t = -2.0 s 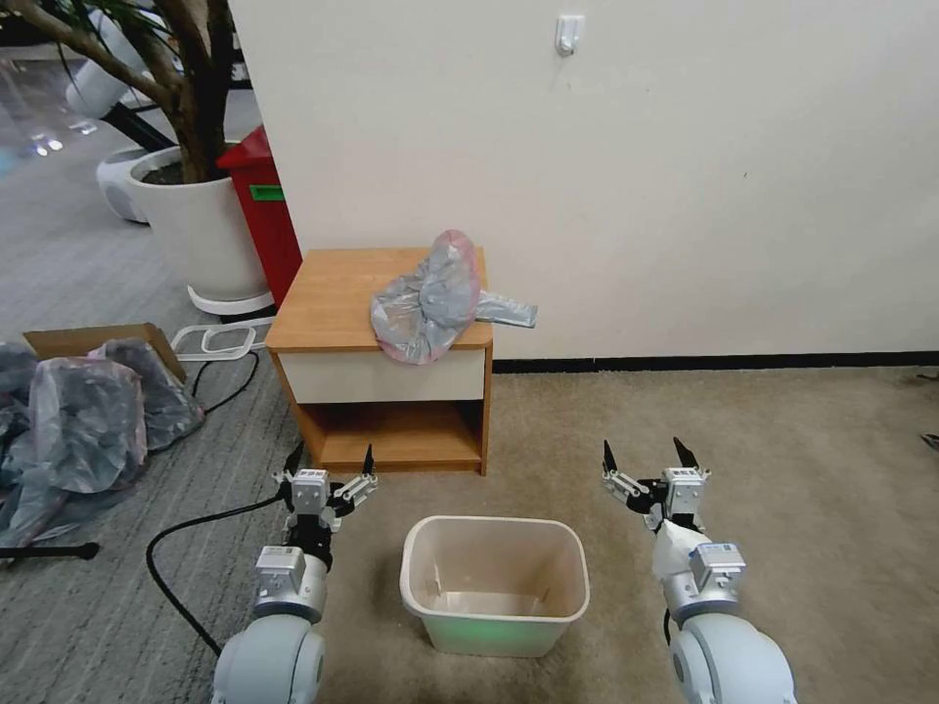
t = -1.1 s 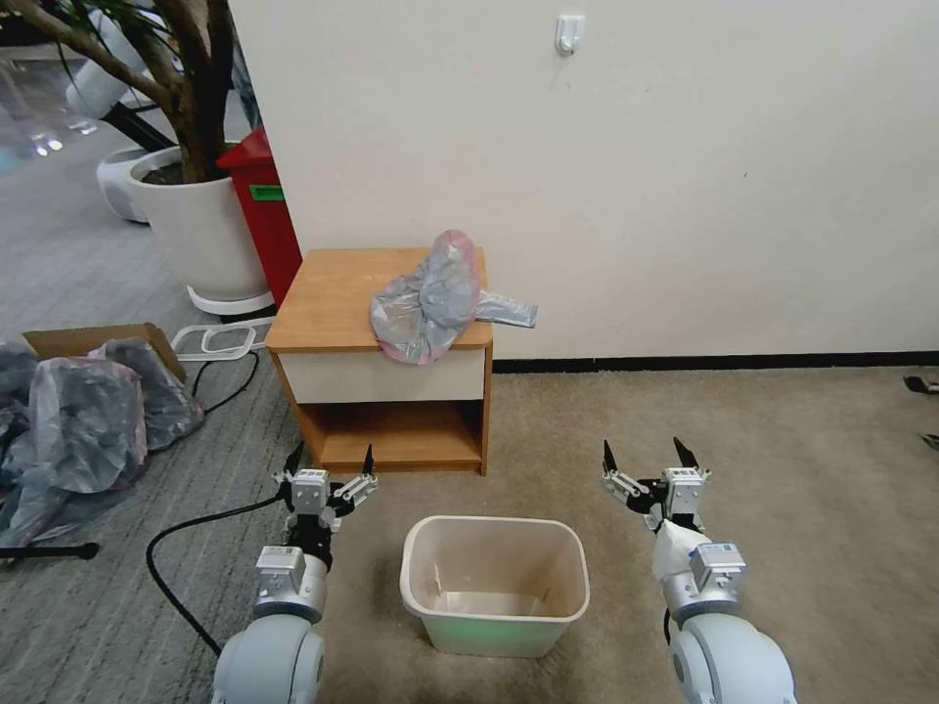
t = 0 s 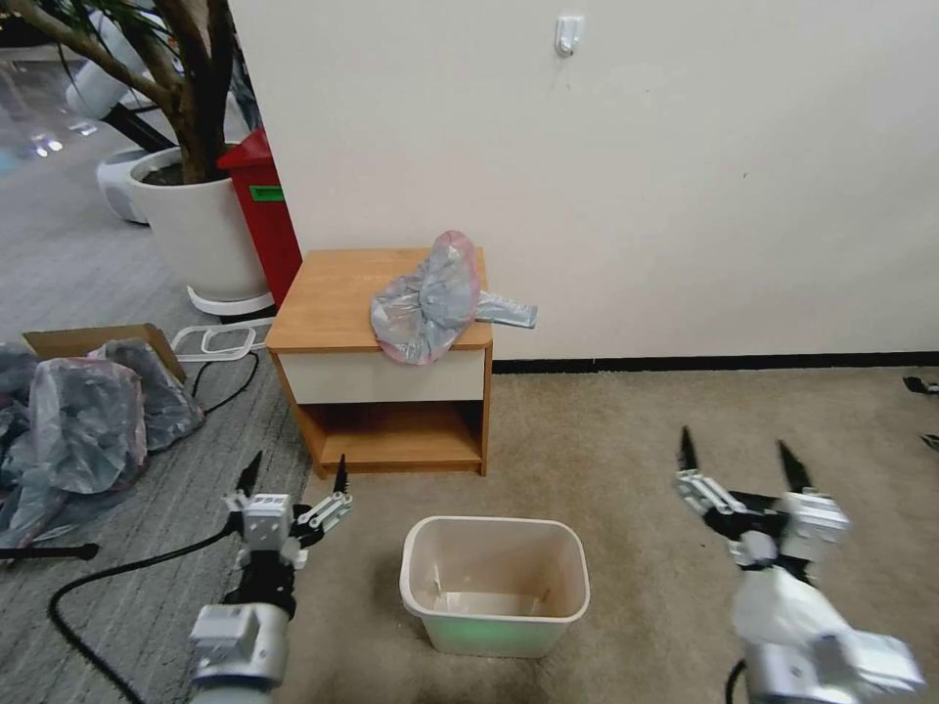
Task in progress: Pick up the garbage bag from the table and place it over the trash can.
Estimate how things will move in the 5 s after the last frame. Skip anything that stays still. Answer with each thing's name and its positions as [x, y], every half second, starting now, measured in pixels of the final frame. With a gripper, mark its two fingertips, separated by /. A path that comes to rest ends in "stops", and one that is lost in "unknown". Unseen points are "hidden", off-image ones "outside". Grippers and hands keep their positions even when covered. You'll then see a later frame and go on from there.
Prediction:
gray garbage bag with pink edge: [437, 302] [437, 302] [437, 302] [437, 302] [437, 302] [435, 303] [419, 400] [401, 521] [407, 571] [424, 579] [438, 576]
robot's left gripper: [268, 453]/[347, 455] [220, 474]/[316, 476] [201, 506]/[300, 509] [198, 515]/[298, 518] [194, 514]/[294, 515] [190, 514]/[290, 516] [191, 511]/[291, 513] [198, 502]/[298, 506] [208, 496]/[306, 499] [212, 490]/[310, 493] [230, 488]/[324, 493]
robot's right gripper: [772, 445]/[680, 431] [728, 453]/[649, 441] [616, 381]/[581, 352] [536, 346]/[518, 306] [520, 330]/[510, 305] [510, 310]/[509, 308] [512, 336]/[512, 335] [462, 469]/[462, 469] [516, 515]/[516, 515] [550, 551]/[534, 535] [603, 571]/[560, 527]

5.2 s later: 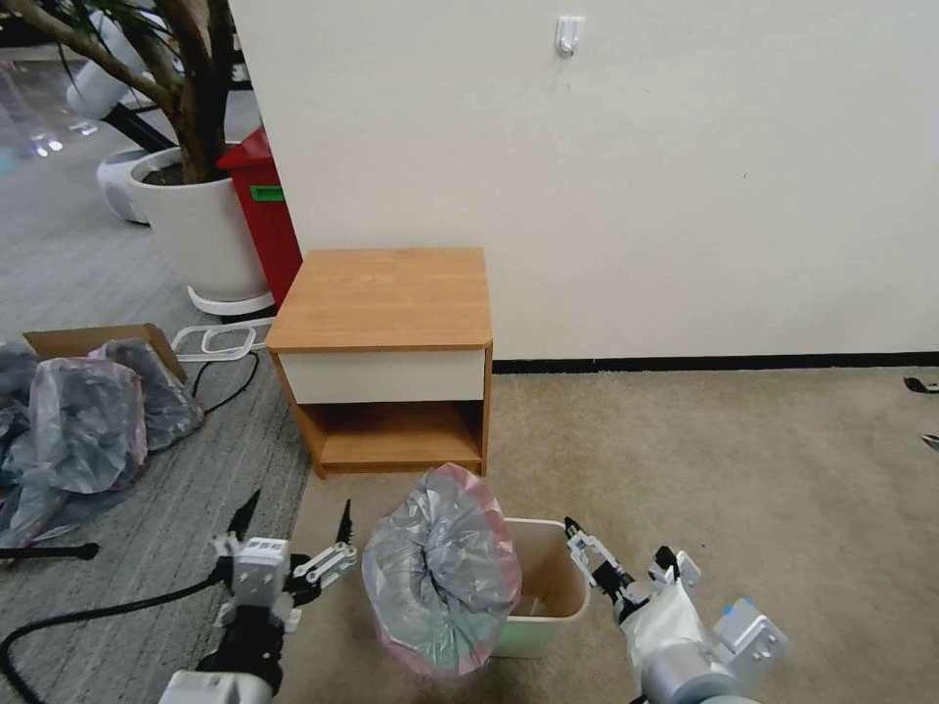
gray garbage bag with pink edge: [442, 572] [442, 572] [448, 569] [454, 565] [461, 559] [469, 550] [476, 542] [477, 540] [478, 538] [483, 536] [501, 536]
cream plastic trash can: [494, 582] [494, 582] [495, 583] [496, 583] [499, 580] [508, 571] [516, 563] [520, 561] [524, 559] [524, 555] [521, 549]
robot's left gripper: [262, 493]/[351, 501] [342, 498]/[408, 512] [383, 537]/[417, 544] [401, 540]/[429, 547] [410, 544]/[426, 548] [431, 511]/[436, 512] [439, 494]/[444, 495] [436, 491]/[441, 492] [444, 492]/[449, 493] [439, 497]/[444, 497] [431, 501]/[435, 502]
robot's right gripper: [614, 568]/[568, 521] [644, 585]/[593, 534] [675, 592]/[624, 536] [679, 600]/[629, 542] [686, 598]/[635, 540] [587, 556]/[520, 545] [565, 512]/[501, 509] [523, 515]/[480, 515] [516, 506]/[485, 507] [512, 502]/[512, 502] [575, 468]/[575, 468]

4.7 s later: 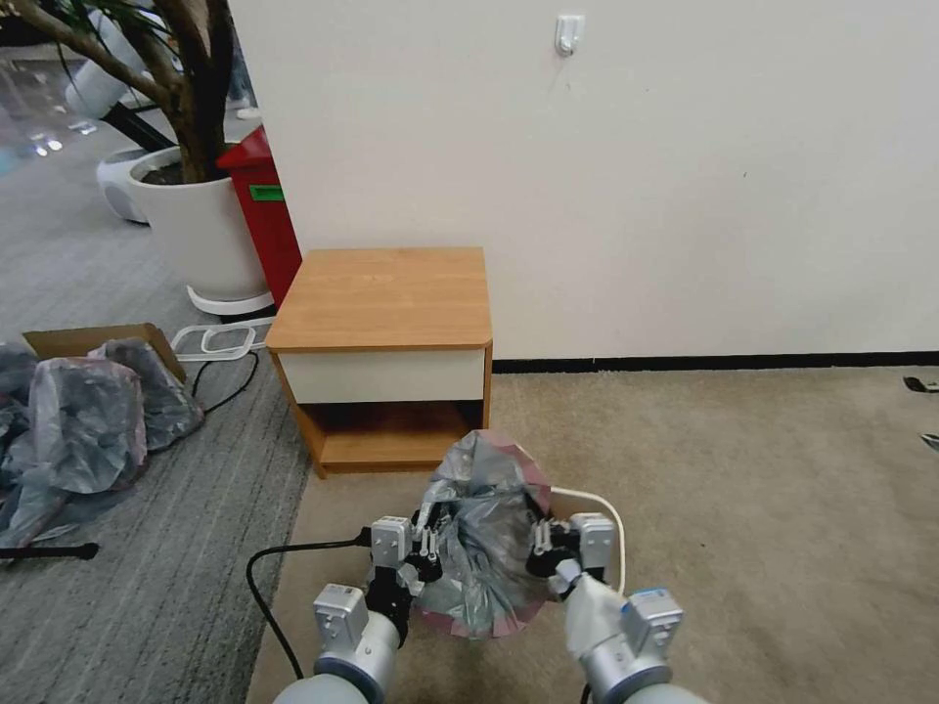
gray garbage bag with pink edge: [486, 535] [512, 537] [516, 539] [496, 521] [460, 487] [465, 487] [470, 487] [474, 486] [474, 479] stops
cream plastic trash can: [522, 553] [519, 547] [522, 544] [497, 521] [463, 493] [470, 496] [476, 499] stops
robot's left gripper: [433, 502]/[438, 502] [432, 504]/[437, 504] [439, 505]/[444, 506] [423, 504]/[427, 504] [381, 483]/[385, 481] [391, 481]/[395, 480] [396, 486]/[400, 484] [399, 495]/[404, 493] [392, 494]/[396, 492] stops
robot's right gripper: [538, 488]/[538, 488] [592, 450]/[592, 450] [603, 483]/[602, 483] [628, 491]/[589, 490] [563, 556]/[512, 534] [537, 561]/[489, 544] [514, 556]/[486, 545] [497, 546]/[496, 546] [517, 534]/[516, 534] [554, 515]/[554, 515] [593, 490]/[585, 486]

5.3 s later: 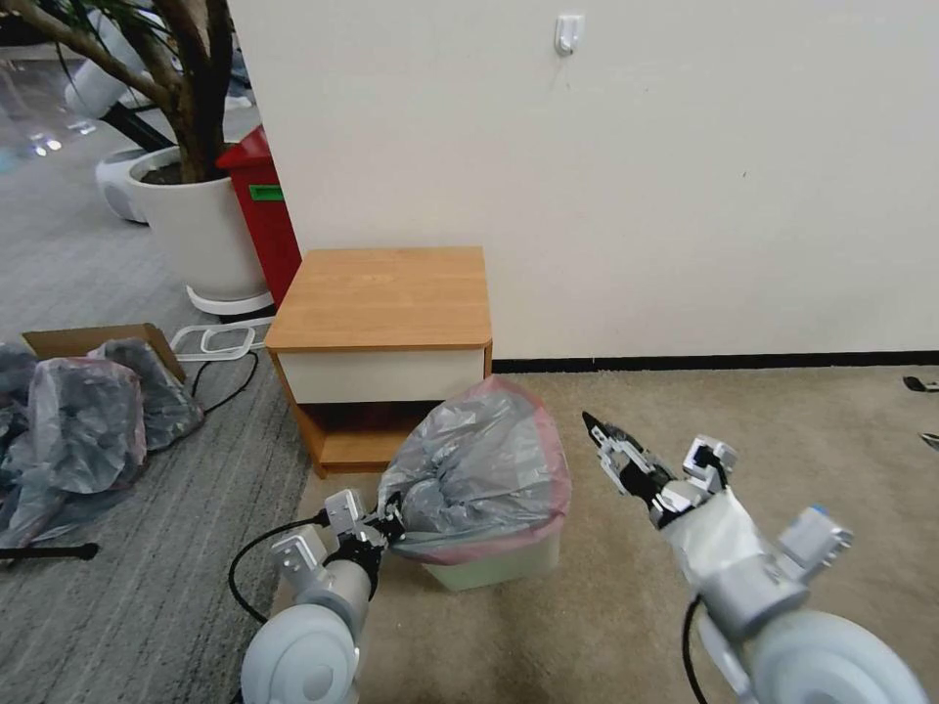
gray garbage bag with pink edge: [478, 475] [491, 481] [500, 485] [508, 488] [516, 491] [522, 496] [518, 502] [516, 499] [518, 487] [512, 482] [491, 490]
cream plastic trash can: [481, 503] [492, 507] [502, 509] [510, 512] [518, 514] [520, 514] [517, 513] [515, 508] [515, 495] [509, 486] [491, 492]
robot's left gripper: [396, 495]/[400, 494] [411, 498]/[414, 497] [418, 499]/[421, 498] [423, 500]/[427, 499] [429, 502]/[433, 501] [433, 496]/[436, 495] [429, 492]/[432, 490] [430, 486]/[432, 484] [435, 476]/[438, 473] [423, 469]/[425, 467] [413, 467]/[417, 466]
robot's right gripper: [611, 425]/[586, 415] [603, 415]/[556, 397] [577, 417]/[549, 406] [567, 414]/[563, 413] [582, 411]/[582, 411] [604, 441]/[604, 441] [603, 468]/[603, 468] [602, 476]/[602, 476] [601, 475]/[600, 475] [619, 471]/[609, 467] [647, 393]/[607, 386]

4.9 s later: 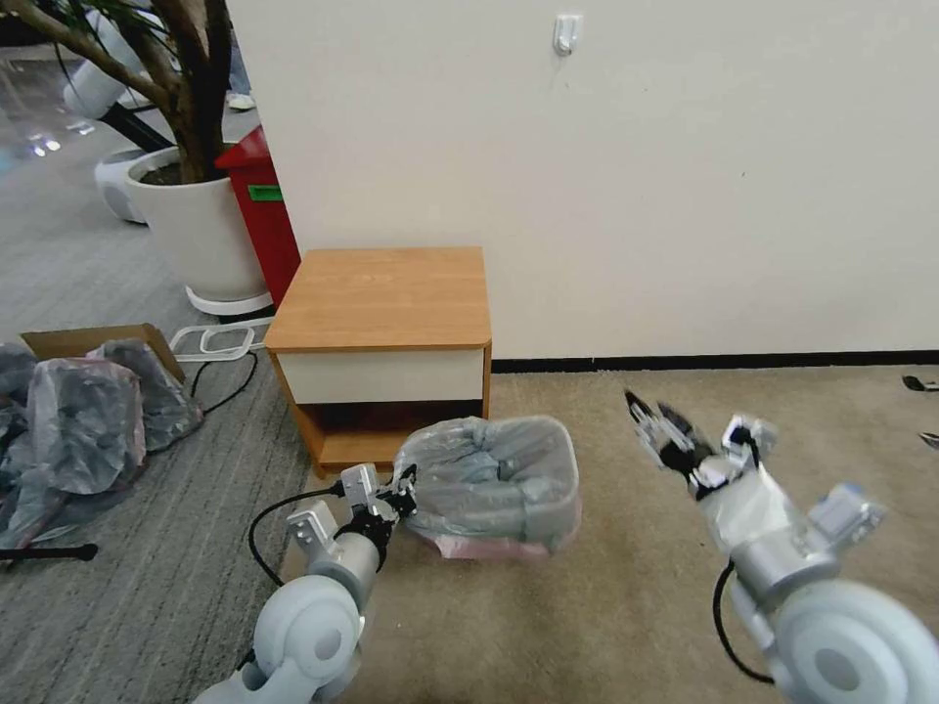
gray garbage bag with pink edge: [490, 485] [496, 509] [508, 514] [518, 513] [527, 511] [535, 511] [540, 513] [534, 510] [533, 530] [528, 559] [507, 564]
cream plastic trash can: [490, 487] [496, 510] [508, 517] [517, 517] [526, 517] [533, 517] [537, 519] [533, 516] [533, 535] [528, 565] [507, 570]
robot's left gripper: [412, 467]/[415, 466] [422, 463]/[426, 463] [434, 463]/[438, 464] [442, 465]/[446, 465] [451, 467]/[455, 468] [458, 458]/[462, 459] [464, 462]/[468, 463] [455, 484]/[459, 484] [452, 508]/[456, 507] [443, 527]/[447, 526] [430, 534]/[436, 534]
robot's right gripper: [660, 406]/[628, 395] [497, 422]/[479, 442] [453, 476]/[453, 476] [488, 481]/[488, 482] [502, 496]/[502, 496] [505, 499]/[505, 499] [507, 500]/[506, 501] [488, 500]/[488, 500] [605, 430]/[586, 437] [725, 495]/[652, 494] [726, 503]/[641, 501]

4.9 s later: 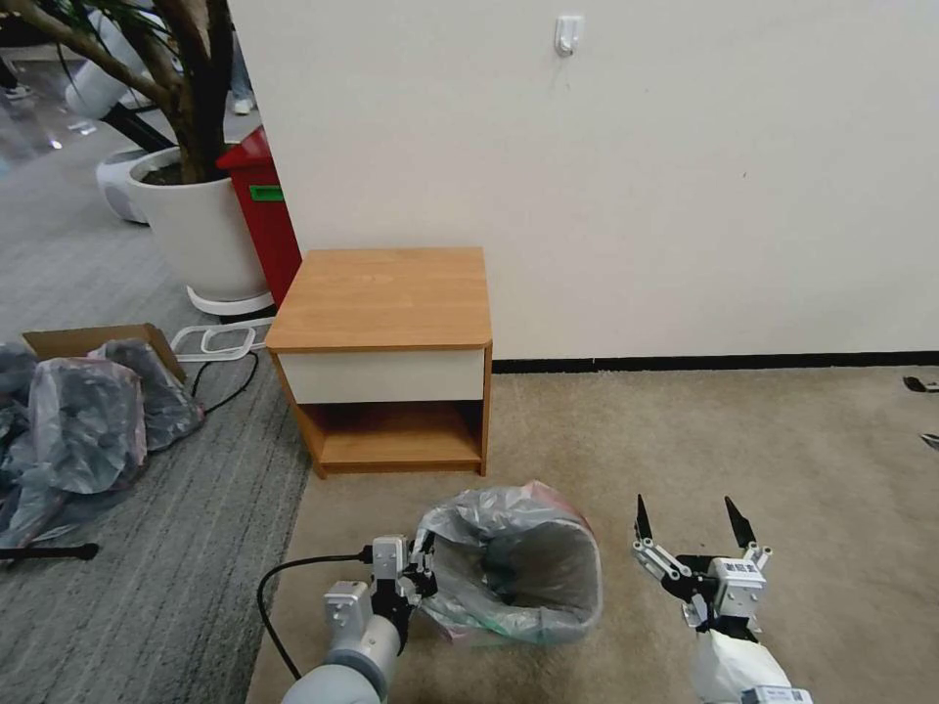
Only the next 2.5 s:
robot's left gripper: [430, 533]/[434, 533] [410, 538]/[441, 535] [351, 504]/[417, 503] [231, 517]/[309, 525] [220, 541]/[300, 549] [221, 541]/[300, 548]
robot's right gripper: [726, 502]/[640, 499] [731, 503]/[647, 500] [711, 516]/[634, 509] [711, 510]/[634, 507] stops

